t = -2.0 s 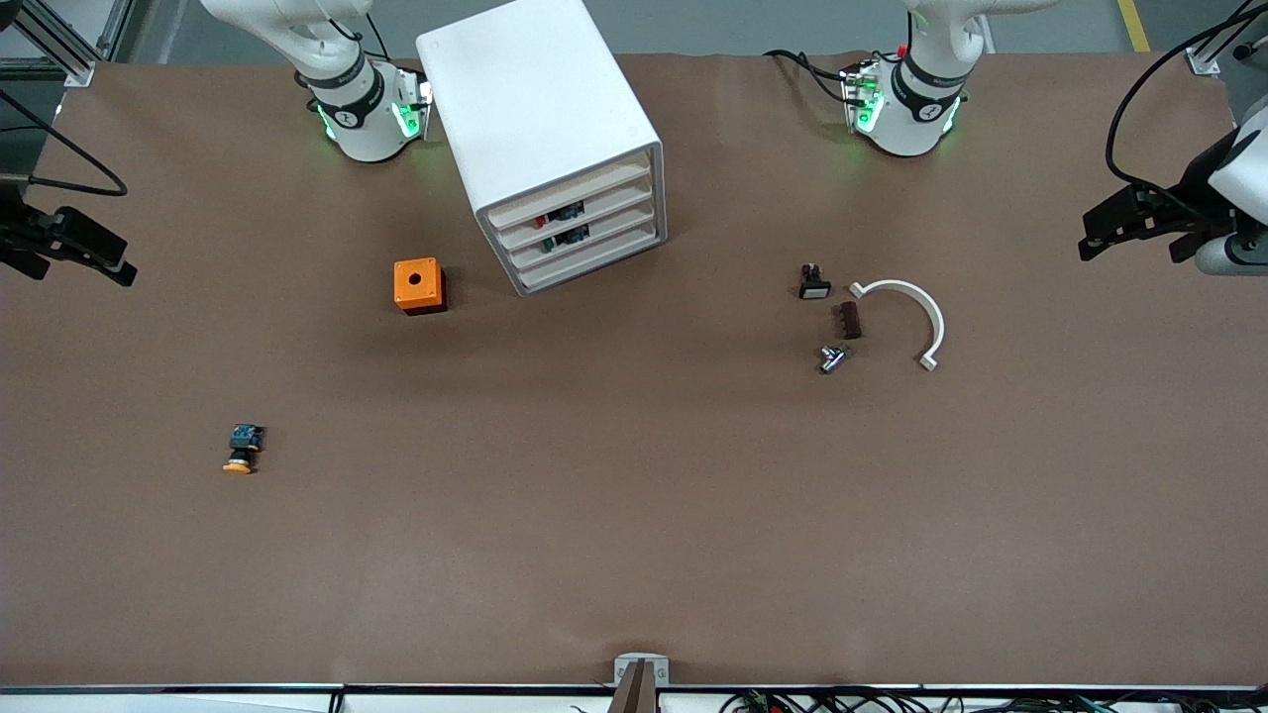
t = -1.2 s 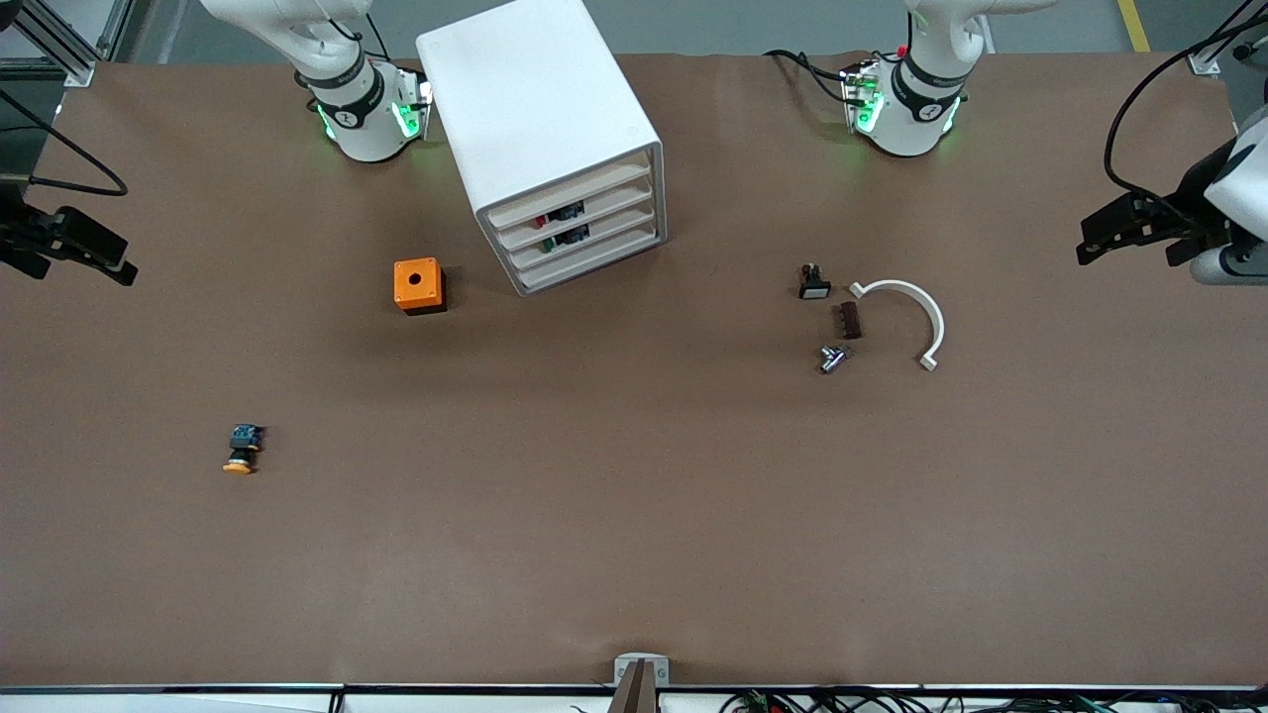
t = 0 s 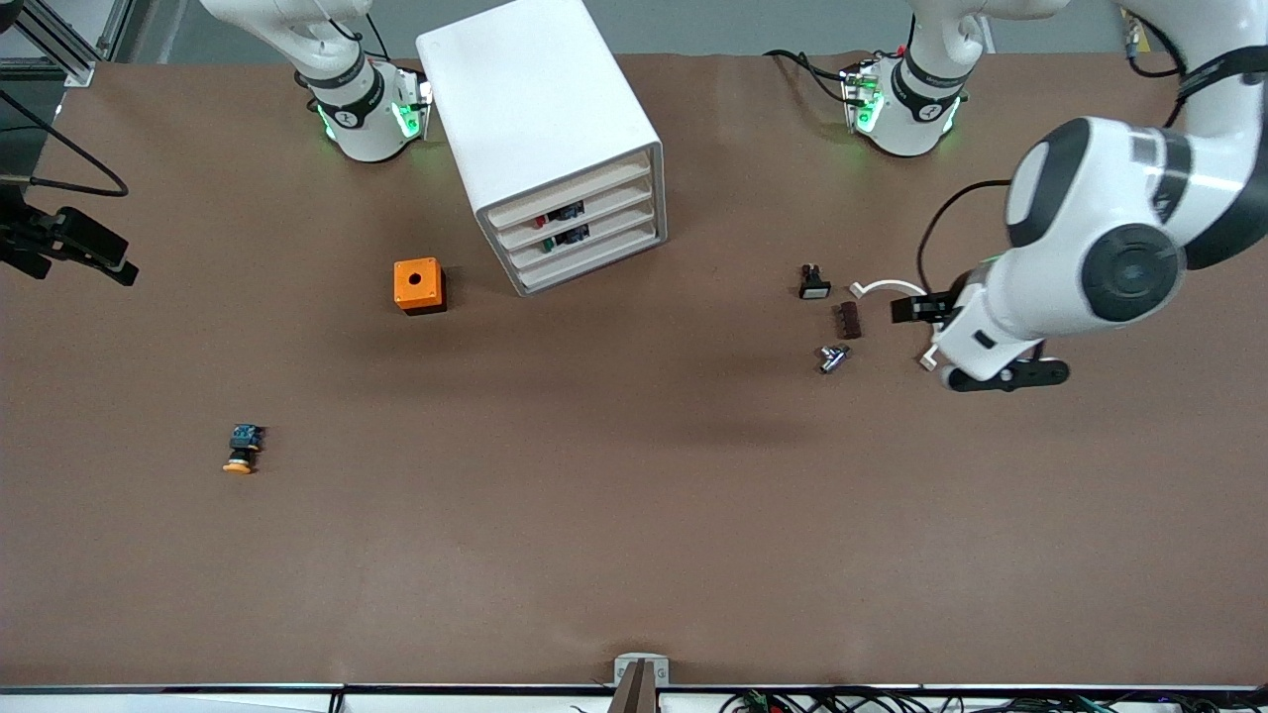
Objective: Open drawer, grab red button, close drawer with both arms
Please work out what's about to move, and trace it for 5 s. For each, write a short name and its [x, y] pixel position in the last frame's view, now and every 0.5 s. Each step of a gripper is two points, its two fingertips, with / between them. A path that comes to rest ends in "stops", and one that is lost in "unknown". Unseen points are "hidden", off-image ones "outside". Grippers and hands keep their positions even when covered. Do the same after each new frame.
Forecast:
red push button: [561, 214] [561, 214] [561, 214] [561, 214] [561, 214] [561, 214] [561, 214] [561, 214] [562, 215] [574, 238] [590, 268]
white drawer: [557, 172] [557, 172] [557, 172] [557, 172] [557, 172] [557, 172] [557, 172] [557, 172] [557, 174] [568, 197] [584, 227]
robot's left gripper: [903, 310]/[971, 303] [802, 305]/[859, 276] [723, 305]/[757, 254] [672, 291]/[686, 241] [654, 269]/[657, 227] [633, 234]/[633, 209] [618, 206]/[618, 186] [612, 182]/[612, 172] [614, 179]/[614, 176] [629, 210]/[629, 205] [648, 242]/[648, 236]
robot's right gripper: [51, 273]/[132, 279] [51, 273]/[132, 279] [51, 273]/[132, 279] [52, 273]/[132, 279] [52, 272]/[132, 278] [52, 272]/[132, 278] [52, 272]/[132, 278] [52, 272]/[132, 278] [70, 267]/[145, 283] [140, 241]/[203, 274] [239, 215]/[287, 262]

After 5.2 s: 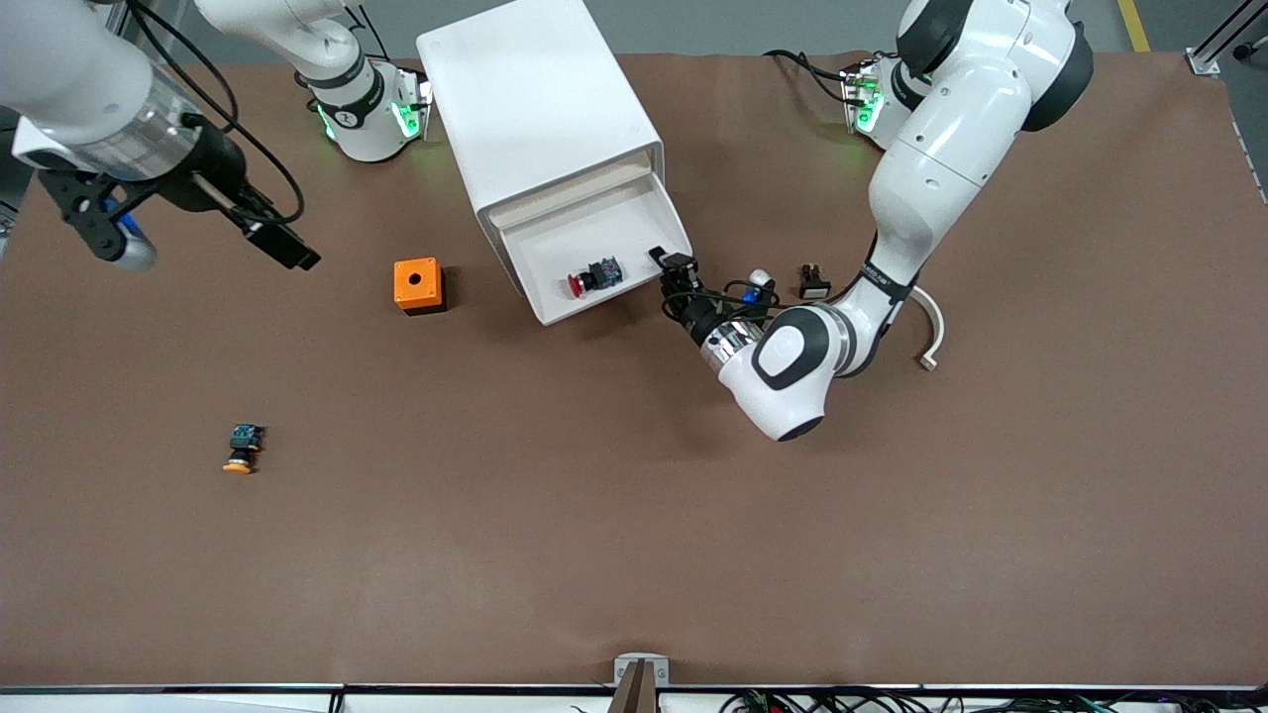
red push button: [594, 277] [595, 284] [596, 289] [596, 289] [596, 289] [596, 289] [596, 289] [595, 292] [556, 305] [465, 342] [353, 390]
robot's left gripper: [652, 249]/[652, 244] [660, 267]/[660, 252] [661, 310]/[672, 267] [683, 355]/[706, 303] [696, 381]/[729, 331] [710, 404]/[748, 362] [720, 422]/[762, 382] [717, 432]/[764, 397] [690, 407]/[740, 378] [671, 383]/[722, 357] [642, 343]/[694, 322]
robot's right gripper: [267, 211]/[311, 261] [369, 226]/[406, 280] [468, 250]/[502, 303] [532, 265]/[566, 314] [561, 260]/[594, 305] [577, 261]/[607, 303] [586, 266]/[613, 303] [591, 282]/[605, 301] [563, 291]/[579, 310] [454, 329]/[477, 345] [338, 378]/[366, 385]

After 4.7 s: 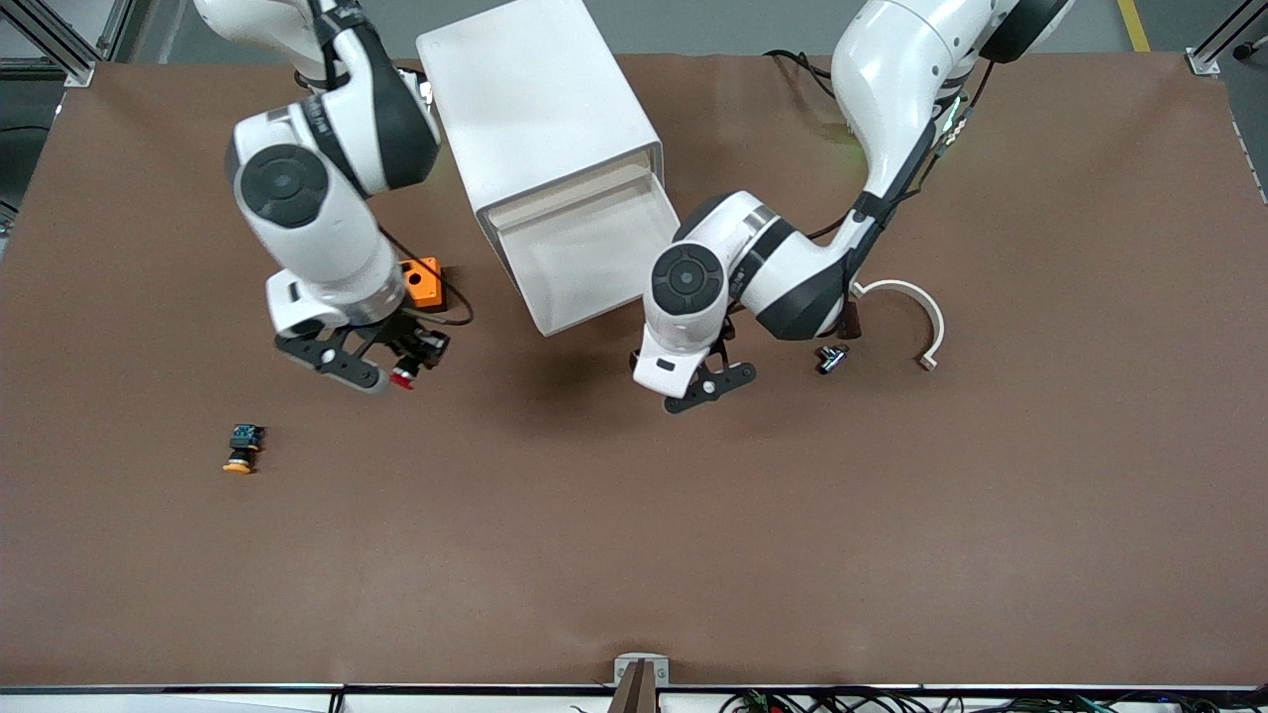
red push button: [412, 364] [315, 409] [287, 437] stops
white drawer: [592, 248] [591, 245] [583, 231] [571, 205] [560, 180] stops
robot's left gripper: [656, 365]/[708, 341] [625, 330]/[677, 312] [604, 312]/[657, 298] [582, 278]/[634, 265] [562, 250]/[612, 233] [556, 235]/[605, 216] [557, 236]/[605, 215] [571, 259]/[621, 237] [642, 302]/[701, 285] [794, 276]/[863, 267] [945, 253]/[1018, 256]
robot's right gripper: [404, 350]/[431, 362] [298, 403]/[327, 407] [257, 440]/[284, 440] [275, 446]/[299, 446] [275, 445]/[300, 445] [259, 444]/[311, 446] [224, 430]/[281, 431] [174, 395]/[238, 397] [104, 351]/[178, 352] [54, 308]/[136, 309] [26, 262]/[113, 262]

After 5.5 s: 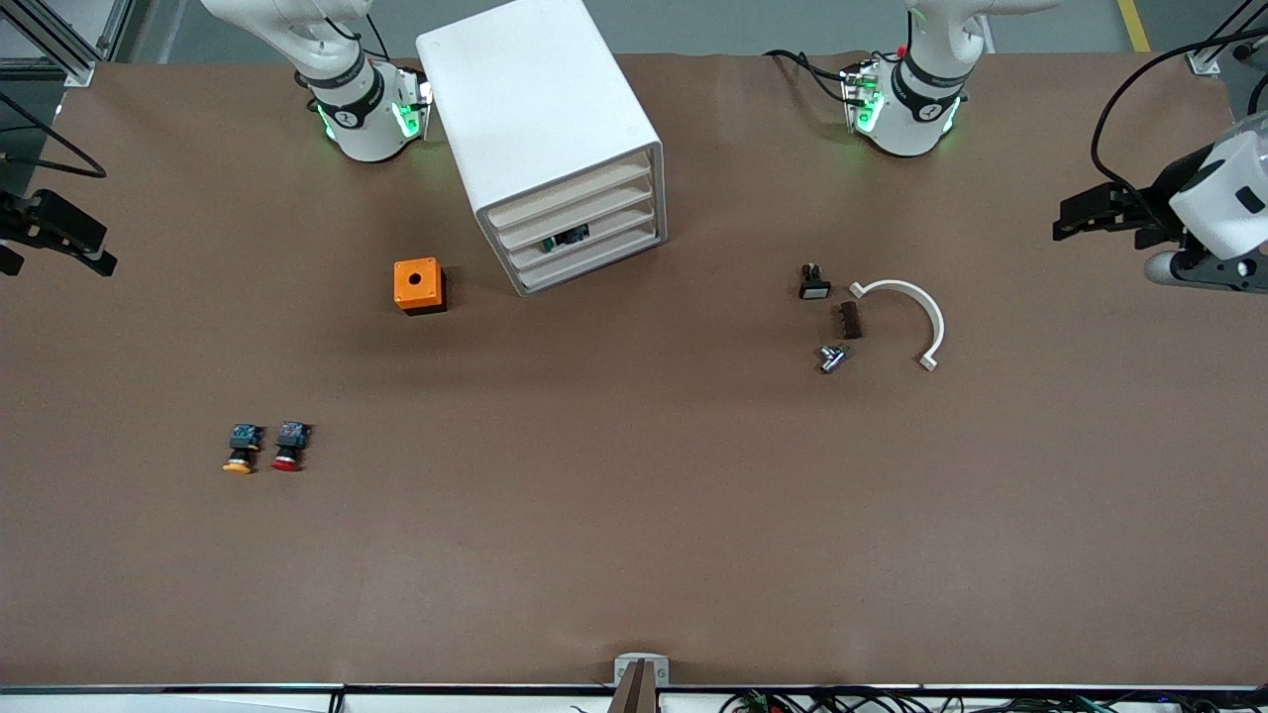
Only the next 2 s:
robot's left gripper: [1057, 233]/[1133, 240] [1073, 263]/[1153, 267] [1082, 259]/[1165, 258] stops

